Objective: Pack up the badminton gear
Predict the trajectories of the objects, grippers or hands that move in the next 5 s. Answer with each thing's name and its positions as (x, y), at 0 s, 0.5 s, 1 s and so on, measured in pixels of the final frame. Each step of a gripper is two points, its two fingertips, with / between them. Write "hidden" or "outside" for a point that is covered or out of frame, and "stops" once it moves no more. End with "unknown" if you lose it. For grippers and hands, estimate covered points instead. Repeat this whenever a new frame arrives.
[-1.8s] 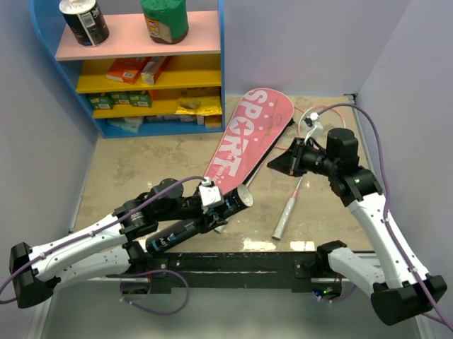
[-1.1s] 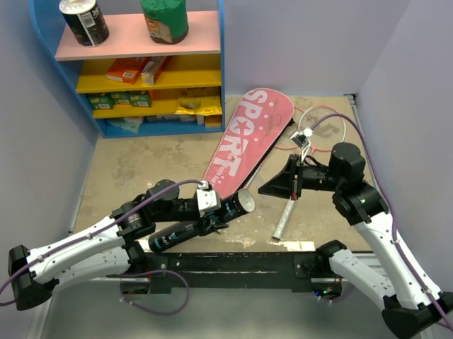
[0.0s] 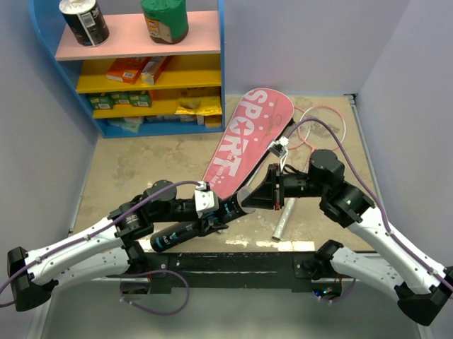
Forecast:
black shuttlecock tube: (202, 222) (201, 223) (200, 223) (199, 223) (196, 224) (193, 225) (191, 226) (188, 227) (186, 219) (162, 193) (142, 190)
robot's left gripper: (226, 205)/(228, 226) (225, 205)/(227, 227) (224, 206)/(226, 228) (224, 206)/(226, 228) (222, 207)/(224, 228) (218, 207)/(221, 229) (216, 209)/(219, 230) (212, 206)/(216, 227) (208, 197)/(215, 217) (175, 157)/(192, 167) (141, 159)/(157, 165)
robot's right gripper: (242, 203)/(242, 203) (239, 206)/(239, 206) (238, 210)/(238, 210) (237, 212)/(238, 211) (233, 214)/(234, 209) (229, 203)/(232, 199) (234, 206)/(236, 204) (234, 213)/(234, 213) (234, 199)/(235, 199) (273, 169)/(280, 169) (267, 182)/(273, 181)

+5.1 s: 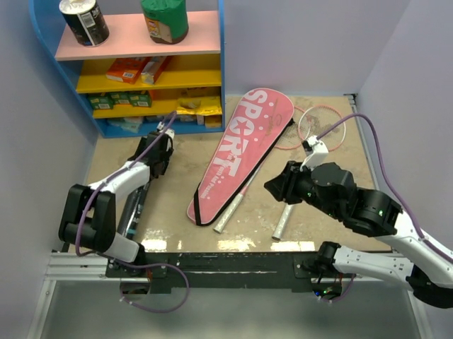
black shuttlecock tube: (139, 191) (129, 191) (113, 191) (105, 192) stops
robot's left gripper: (139, 160)/(155, 165) (125, 157)/(147, 163) (156, 129)/(181, 138) (230, 165)/(247, 182) (228, 161)/(245, 176) (228, 167)/(244, 181) (231, 169)/(247, 183) (232, 169)/(248, 183) (233, 172)/(248, 186) (242, 181)/(242, 181) (241, 180)/(241, 180)
robot's right gripper: (265, 183)/(271, 183) (264, 191)/(272, 190) (256, 195)/(268, 193) (268, 181)/(284, 183) (284, 185)/(296, 188) (283, 188)/(293, 190) (281, 191)/(291, 193) (280, 190)/(289, 193) (280, 191)/(288, 194) stops

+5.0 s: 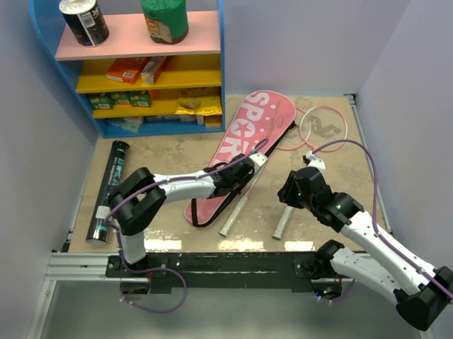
pink racket bag: (241, 153) (243, 154) (238, 152) (238, 156) (240, 158) (241, 155) (242, 149) (243, 146) (239, 151) (235, 162) (233, 166)
pink badminton racket with white grip: (306, 169) (306, 169) (306, 169) (306, 169) (306, 169) (306, 173) (298, 183) (286, 191) (263, 196) (252, 178) (250, 174)
robot's left gripper: (241, 181)/(241, 181) (242, 174)/(242, 174) (227, 159)/(227, 159) (228, 159)/(228, 159) (231, 166)/(231, 166) (229, 161)/(229, 161) (231, 153)/(231, 153) (236, 144)/(236, 144) (235, 153)/(235, 153) (233, 176)/(233, 176) (233, 179)/(233, 179)
robot's right gripper: (279, 193)/(286, 195) (273, 190)/(279, 192) (290, 175)/(298, 179) (306, 170)/(314, 175) (303, 170)/(307, 172) (310, 169)/(310, 169) (305, 177)/(305, 177) (287, 197)/(287, 197) (261, 201)/(261, 201) (251, 179)/(251, 179) (247, 168)/(251, 169)

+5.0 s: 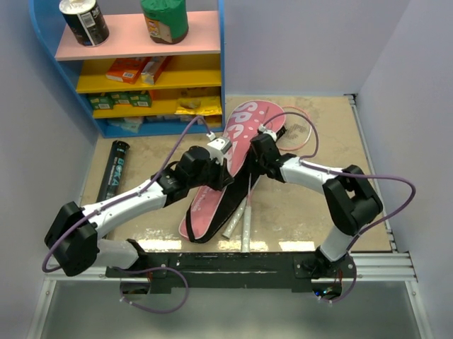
pink racket bag: (233, 166) (234, 165) (235, 165) (235, 164) (235, 164) (235, 165) (235, 165) (237, 165) (250, 161) (268, 157) (269, 156)
pink badminton racket with white grip: (250, 174) (250, 174) (250, 174) (250, 174) (250, 174) (248, 174) (243, 171) (240, 167) (255, 162) (274, 158) (276, 157)
robot's left gripper: (233, 180)/(233, 180) (236, 185)/(236, 185) (237, 182)/(237, 182) (237, 183)/(237, 183) (237, 184)/(237, 184) (236, 185)/(236, 185) (236, 187)/(236, 187) (237, 190)/(237, 190) (238, 188)/(238, 188) stops
robot's right gripper: (246, 167)/(250, 167) (257, 183)/(265, 184) (251, 221)/(259, 223) (246, 227)/(253, 230) (243, 229)/(247, 231) (243, 228)/(244, 229) (231, 219)/(233, 220) (218, 215)/(220, 216) (212, 208)/(213, 209) (215, 204)/(216, 205) (219, 208)/(221, 209)

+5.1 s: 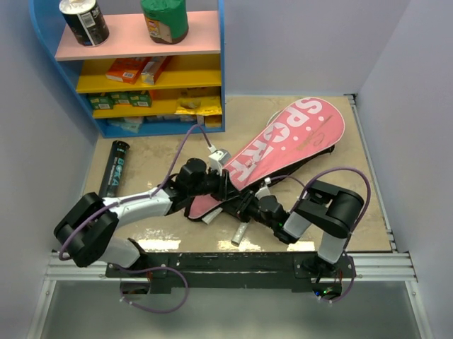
pink racket bag: (269, 155) (268, 150) (267, 146) (266, 145) (266, 142) stops
pink badminton racket with white grip: (276, 157) (276, 152) (276, 150) (275, 148) (273, 143) (272, 140) (271, 138) hidden hidden hidden hidden
pink badminton racket with white grip: (269, 172) (269, 171) (268, 169) (268, 165) (270, 160) (270, 155) stops
robot's left gripper: (238, 192)/(241, 193) (210, 167)/(221, 170) (181, 160)/(189, 160) (192, 160)/(197, 161) (198, 168)/(200, 168) (203, 179)/(203, 180) (206, 180)/(206, 180) (203, 177)/(204, 177) (215, 170)/(221, 172) (227, 175)/(235, 181) (226, 179)/(234, 186)
robot's right gripper: (221, 204)/(223, 206) (225, 193)/(227, 195) (224, 191)/(225, 193) (224, 188)/(225, 190) (226, 183)/(228, 185) (224, 175)/(226, 176) (221, 173)/(224, 175) (237, 169)/(246, 173) (264, 183)/(276, 188) (271, 188)/(284, 193) (274, 197)/(287, 203)

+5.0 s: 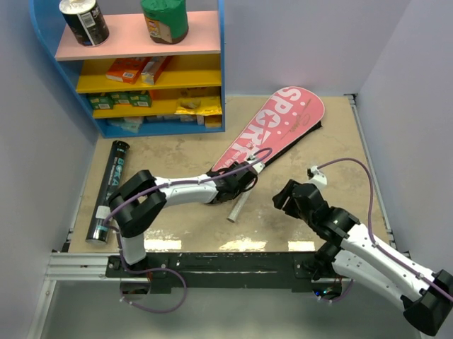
pink racket bag: (264, 141) (264, 141) (263, 139) (265, 138) (266, 135) (264, 132) (264, 132) (264, 135) (260, 139) (256, 142) (254, 143)
pink badminton racket with white grip: (273, 153) (273, 153) (273, 153) (273, 153) (273, 153) (273, 153) (272, 154) (262, 173) (256, 204) (258, 218) (258, 218)
robot's left gripper: (226, 179)/(234, 186) (228, 180)/(235, 187) (229, 182)/(229, 182) (234, 172)/(234, 172) (224, 160)/(224, 160) (227, 139)/(227, 139) (226, 141)/(226, 141) (226, 157)/(226, 157) (229, 159)/(229, 159) (222, 166)/(222, 166) (221, 169)/(221, 169)
robot's right gripper: (274, 198)/(287, 203) (271, 200)/(284, 205) (271, 201)/(284, 206) (270, 200)/(284, 205) (259, 173)/(271, 177) (255, 174)/(266, 177) (260, 171)/(260, 171) (267, 191)/(267, 191) (266, 240)/(266, 240) (252, 244)/(261, 243) (255, 214)/(267, 215)

